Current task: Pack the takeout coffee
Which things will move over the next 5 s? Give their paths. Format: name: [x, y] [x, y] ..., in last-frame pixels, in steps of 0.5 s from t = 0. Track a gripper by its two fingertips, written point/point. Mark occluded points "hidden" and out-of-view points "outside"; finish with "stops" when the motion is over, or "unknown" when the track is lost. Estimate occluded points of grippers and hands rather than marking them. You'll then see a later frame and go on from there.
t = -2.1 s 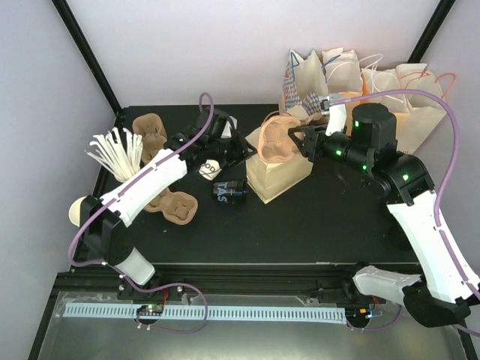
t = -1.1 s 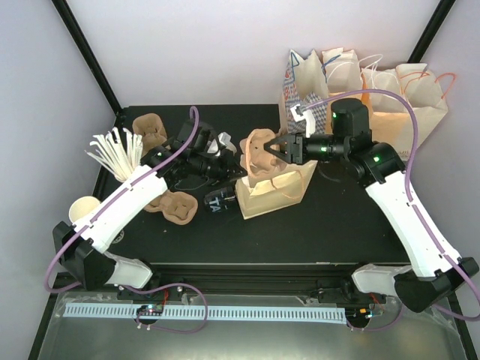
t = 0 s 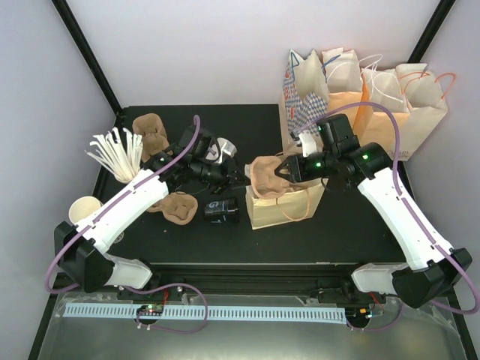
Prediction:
brown pulp cup carrier: [273, 178] [282, 176] [282, 170] [284, 168] [287, 175] [287, 178] stops
black printed cup: [221, 211] [221, 211] [221, 211] [221, 208] [221, 206] [221, 202] [221, 200] stops
robot's left gripper: [250, 184]/[251, 183] [251, 185]/[252, 184] [253, 186]/[254, 186] [253, 189]/[254, 188] [257, 187]/[259, 185] [251, 145]/[264, 143] [269, 148]/[280, 157] [284, 152]/[285, 152] [279, 155]/[279, 155] [286, 152]/[287, 152] [271, 157]/[271, 157]
robot's right gripper: [276, 172]/[284, 171] [288, 169]/[297, 168] [284, 165]/[294, 166] [288, 159]/[298, 160] [292, 173]/[303, 172] [291, 174]/[302, 171] [289, 178]/[299, 174] [289, 178]/[299, 174] [291, 179]/[302, 176] [294, 177]/[306, 174] [296, 173]/[308, 171]

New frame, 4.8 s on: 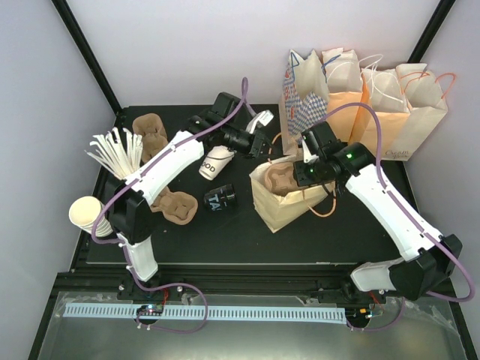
brown pulp cup carrier: [288, 178] [287, 183] [285, 187] [285, 191] [286, 193] [285, 192] [284, 195] [284, 198] [283, 199] hidden hidden
robot's left gripper: [279, 155]/[279, 155] [272, 155]/[273, 154] [279, 152]/[279, 152] [283, 154]/[283, 154] [283, 152]/[283, 152] [279, 148]/[279, 148] [273, 143]/[273, 143] [265, 140]/[273, 139] [275, 199]/[278, 223] [290, 199]/[292, 223] [300, 218]/[300, 218]
robot's right gripper: [295, 175]/[307, 173] [296, 176]/[307, 173] [288, 183]/[297, 178] [290, 192]/[299, 188] [290, 195]/[298, 191] [288, 193]/[296, 190] [290, 196]/[297, 193] [286, 205]/[294, 202] stops

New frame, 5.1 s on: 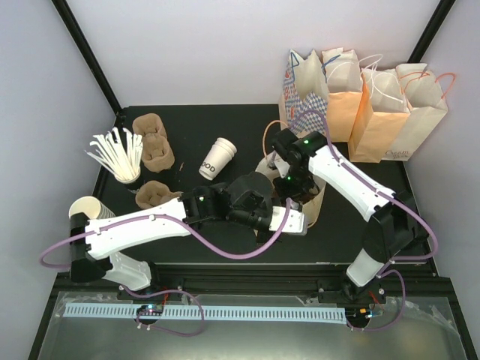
cream paper bag with orange handles: [289, 197] [289, 204] [289, 203] [289, 203] [289, 205] [289, 207] [289, 208] [289, 207] [289, 206] [290, 207] [295, 209]
robot's left gripper: [302, 231]/[302, 232] [317, 225]/[317, 226] [309, 185]/[316, 211] [262, 153]/[278, 168] [251, 155]/[267, 164] [258, 163]/[273, 167] [277, 163]/[282, 163] [280, 163]/[280, 163] [280, 160]/[280, 160] [276, 156]/[276, 156] [272, 155]/[273, 155]
robot's right gripper: [282, 202]/[290, 199] [283, 206]/[291, 203] [286, 209]/[294, 207] [285, 215]/[292, 213] [285, 221]/[293, 218] [285, 227]/[293, 224] [283, 232]/[290, 230] [281, 234]/[291, 231] [277, 233]/[287, 230] [272, 237]/[298, 228] [274, 220]/[302, 211]

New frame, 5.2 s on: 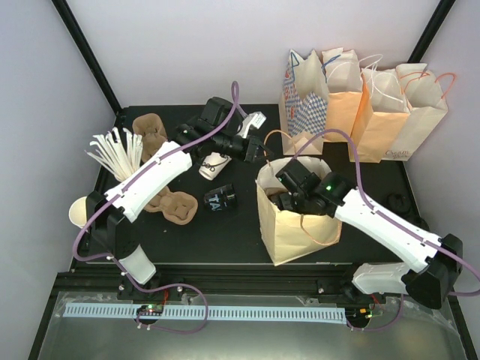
cream paper bag with orange handles: [297, 210] [310, 196] [311, 180] [294, 165] [280, 163] [277, 167] [281, 181] [285, 194] [283, 181] [290, 167] [290, 164]
brown pulp cup carrier: [292, 209] [303, 194] [306, 182] [290, 171] [278, 169] [276, 171] [279, 179] [281, 187] [282, 184] [289, 174] [290, 170]
robot's left gripper: [271, 156]/[272, 156] [274, 146]/[275, 146] [277, 143]/[277, 143] [281, 134]/[281, 134] [277, 132]/[278, 132] [278, 144]/[278, 144] [278, 144]/[278, 144] [289, 167]/[289, 168] [288, 160]/[288, 160] [288, 136]/[288, 136] [267, 138]/[279, 137]
robot's right gripper: [276, 207]/[305, 198] [291, 177]/[323, 170] [294, 149]/[327, 144] [288, 118]/[316, 114] [311, 139]/[338, 143] [307, 152]/[324, 160] [312, 170]/[323, 176] [309, 214]/[320, 220] [322, 183]/[323, 184] [332, 143]/[346, 150] [315, 141]/[334, 150]

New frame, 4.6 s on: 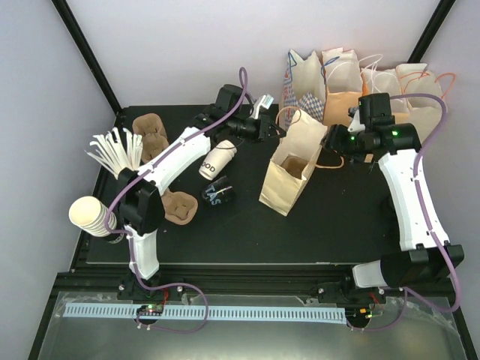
stack of white printed cups: [217, 159] [217, 159] [217, 159] [217, 159] [217, 159] [211, 157] [209, 157] [206, 165] [214, 172] [218, 178] [220, 187]
single white paper cup: [221, 155] [221, 155] [221, 155] [221, 155] [221, 155] [214, 152] [211, 151] [206, 159] [215, 168] [220, 173] [223, 182]
robot's left gripper: [285, 135]/[285, 134] [250, 131]/[270, 132] [205, 142]/[229, 148] [207, 152]/[228, 158] [206, 168]/[224, 172] [201, 169]/[218, 174] [207, 157]/[221, 169] [206, 168]/[218, 185] [210, 173]/[222, 192] [212, 176]/[223, 197] [212, 179]/[227, 202]
robot's right gripper: [323, 142]/[340, 150] [319, 138]/[339, 147] [327, 132]/[348, 141] [323, 131]/[344, 139] [319, 127]/[339, 135] [308, 117]/[327, 122] [240, 145]/[255, 138] [229, 142]/[244, 142] [229, 159]/[243, 160] [237, 169]/[238, 169] [236, 178]/[237, 178]

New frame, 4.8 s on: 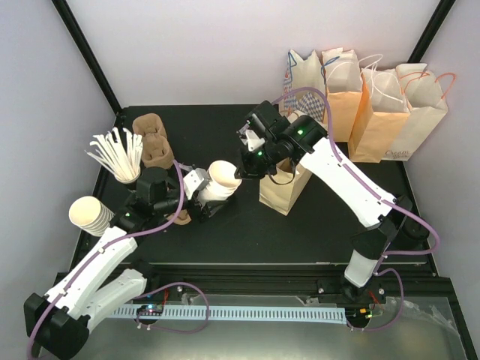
stack of white printed cups: [219, 184] [222, 194] [224, 205] [220, 208] [220, 212] [227, 226] [237, 245] [242, 262] [242, 266] [237, 258] [223, 240]
single white paper cup: [222, 179] [225, 189] [229, 198] [236, 192] [260, 215] [271, 227] stops
robot's left gripper: [213, 178]/[227, 202] [214, 195]/[229, 212] [213, 206]/[230, 220] [211, 198]/[229, 213] [205, 192]/[224, 208] [204, 196]/[224, 210] [201, 205]/[222, 208] [207, 241]/[226, 231] [210, 265]/[227, 252] [219, 266]/[231, 253] [211, 234]/[227, 222]
robot's right gripper: [237, 176]/[238, 176] [240, 188]/[241, 188] [243, 195]/[244, 195] [251, 179]/[252, 179] [279, 211]/[280, 211] [285, 222]/[288, 222] [280, 222]/[293, 219] [265, 237]/[279, 231] [249, 265]/[265, 261] [245, 260]/[249, 260] [229, 239]/[230, 239]

